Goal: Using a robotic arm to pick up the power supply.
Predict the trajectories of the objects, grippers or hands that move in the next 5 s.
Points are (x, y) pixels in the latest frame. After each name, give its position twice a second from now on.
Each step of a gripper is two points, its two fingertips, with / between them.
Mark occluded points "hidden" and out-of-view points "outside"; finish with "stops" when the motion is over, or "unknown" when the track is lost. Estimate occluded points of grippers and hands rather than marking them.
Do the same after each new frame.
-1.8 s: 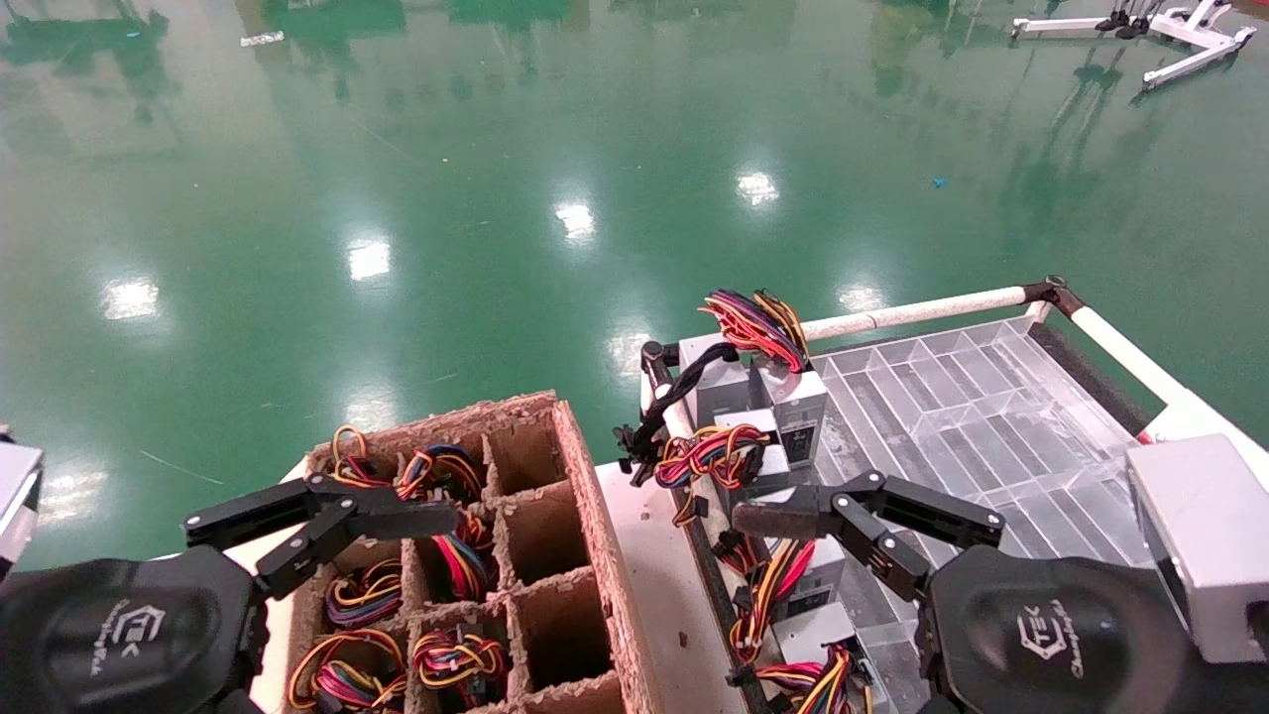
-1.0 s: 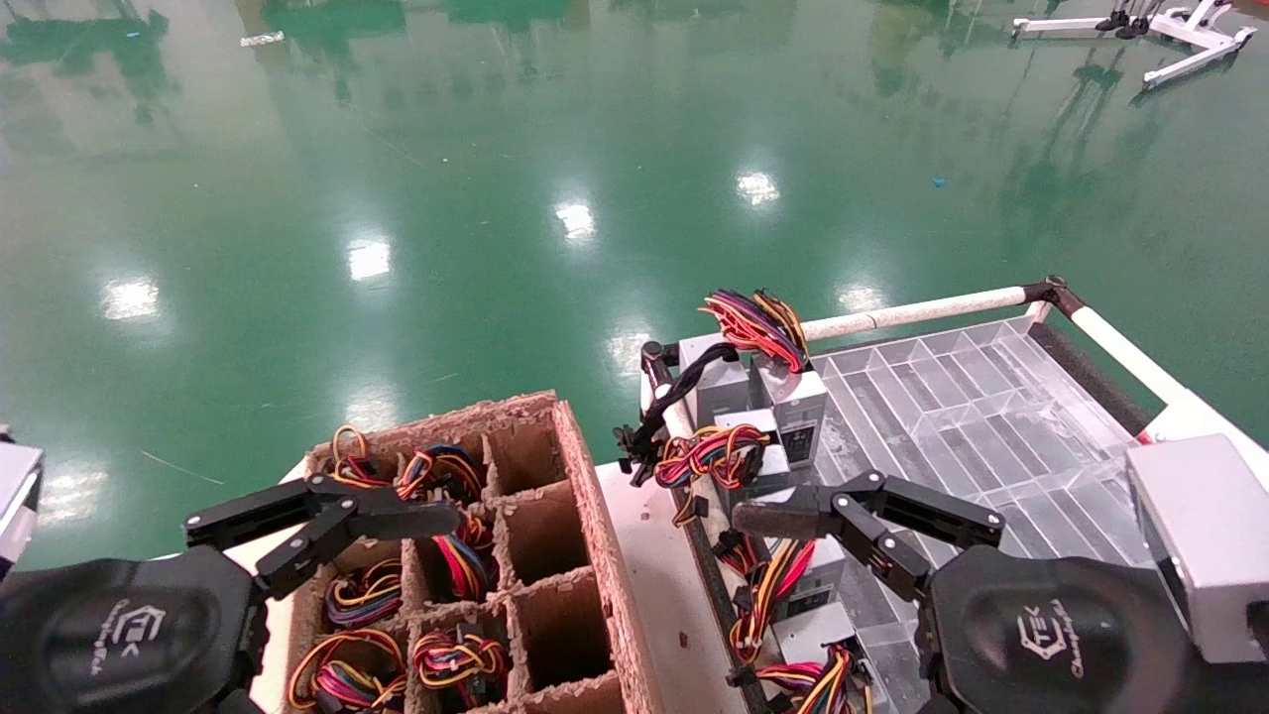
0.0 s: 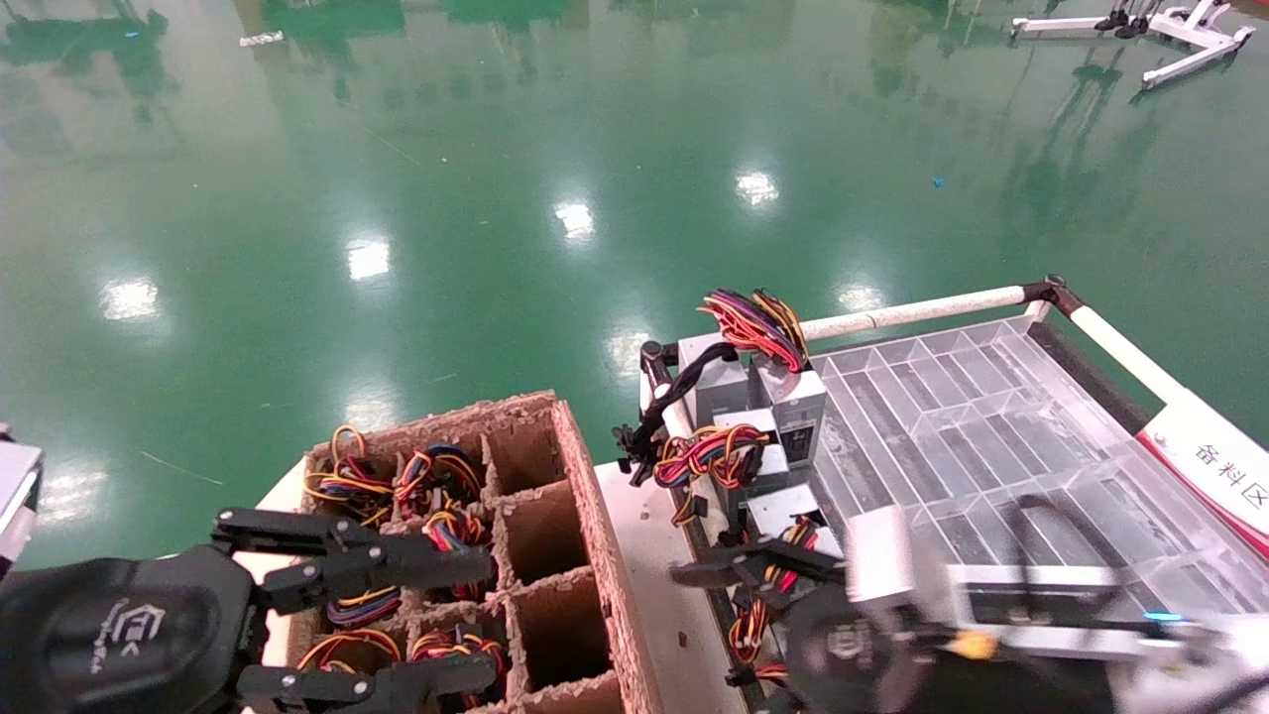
grey power supply with coloured cables: (462, 678) (462, 678) (462, 678) (462, 678) (462, 678) (460, 670) (452, 611) (537, 505) (684, 388) (847, 323) (863, 386)
robot's left gripper: (480, 681)/(480, 553) (491, 632)/(491, 591) (492, 617)/(492, 605) (492, 618)/(492, 603) (489, 646)/(489, 579) (471, 702)/(473, 540) outside/(457, 519) stops
robot's right gripper: outside/(683, 598) outside/(567, 611) outside/(480, 633) outside/(467, 637) (469, 704)/(471, 648) (465, 670)/(466, 653) (456, 551)/(458, 540) (478, 369)/(481, 358) (651, 237)/(654, 226) (847, 220)/(849, 210) (909, 290)/(909, 281)

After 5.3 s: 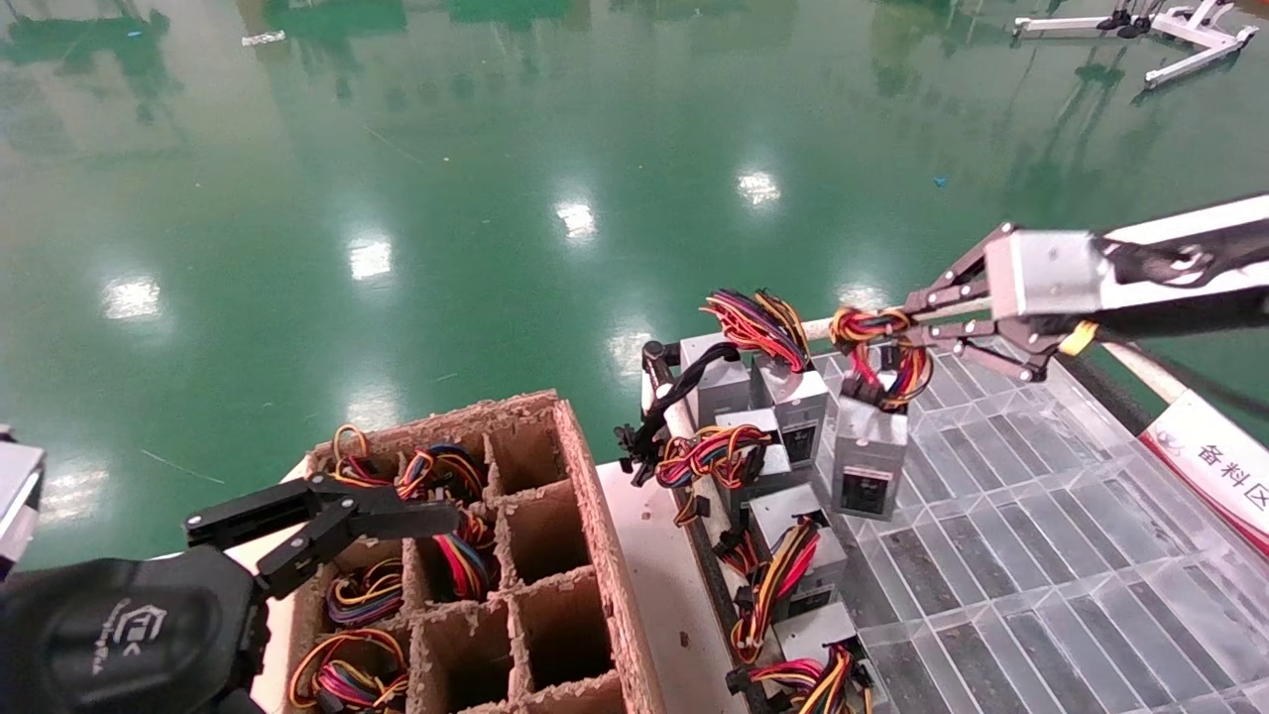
grey power supply with coloured cables: (872, 424) (843, 407) (839, 418) (831, 436) (817, 437) (805, 421) (811, 421) (816, 428) (822, 435) (819, 440) (816, 449)
robot's right gripper: (886, 327)/(886, 318) (841, 325)/(840, 317) (837, 349)/(835, 342) (836, 363)/(834, 355) (805, 349)/(804, 341) (805, 343)/(806, 336) (829, 331)/(832, 324) (852, 342)/(856, 335) (858, 363)/(862, 357) (856, 365)/(861, 358) (842, 356)/(857, 333)

